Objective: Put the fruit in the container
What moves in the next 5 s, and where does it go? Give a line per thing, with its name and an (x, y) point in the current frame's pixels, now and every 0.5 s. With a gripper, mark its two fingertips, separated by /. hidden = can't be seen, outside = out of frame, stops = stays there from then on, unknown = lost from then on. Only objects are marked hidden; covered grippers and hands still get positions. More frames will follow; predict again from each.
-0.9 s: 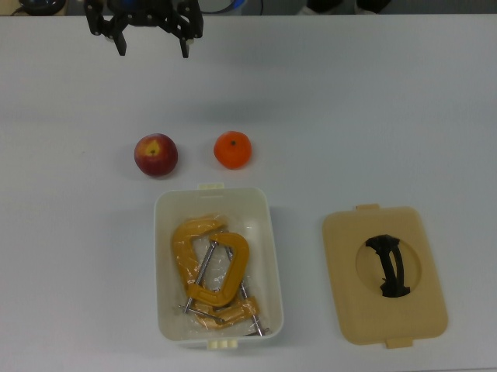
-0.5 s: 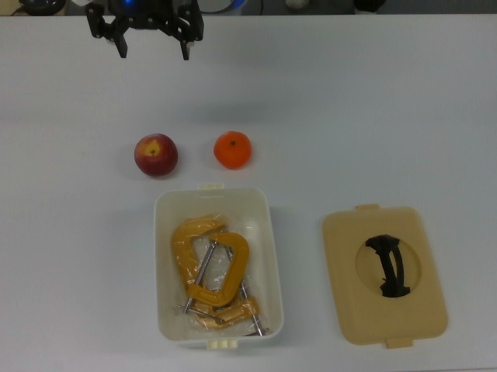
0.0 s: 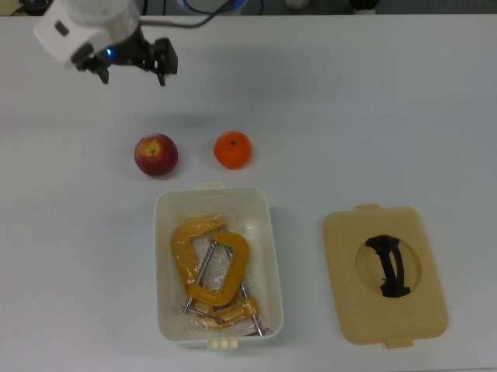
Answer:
red apple: (156, 155) (155, 156) (156, 160) (143, 148) (160, 165) (193, 241) (209, 275) stops
orange tangerine: (233, 150) (233, 150) (233, 150) (233, 150) (233, 150) (233, 150) (233, 150) (233, 150) (231, 149) (214, 147) (208, 175)
gripper: (111, 82)/(162, 83) (124, 136)/(169, 135) (139, 150)/(181, 148) (131, 148)/(171, 147) (122, 139)/(171, 136) (181, 212)/(237, 213) (182, 144)/(234, 142) (201, 127)/(246, 116) (216, 155)/(257, 144) (207, 154)/(243, 146) (179, 166)/(225, 164)

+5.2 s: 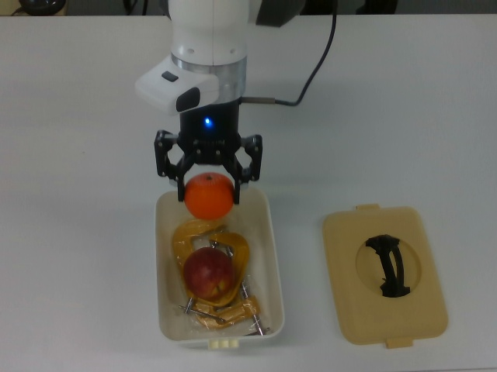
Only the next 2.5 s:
orange tangerine: (209, 196) (241, 224) (246, 222) stops
gripper: (185, 196)/(234, 199) (193, 220)/(249, 228) (175, 127)/(231, 134) (159, 67)/(215, 66) (157, 57)/(215, 55) (154, 53)/(213, 52)

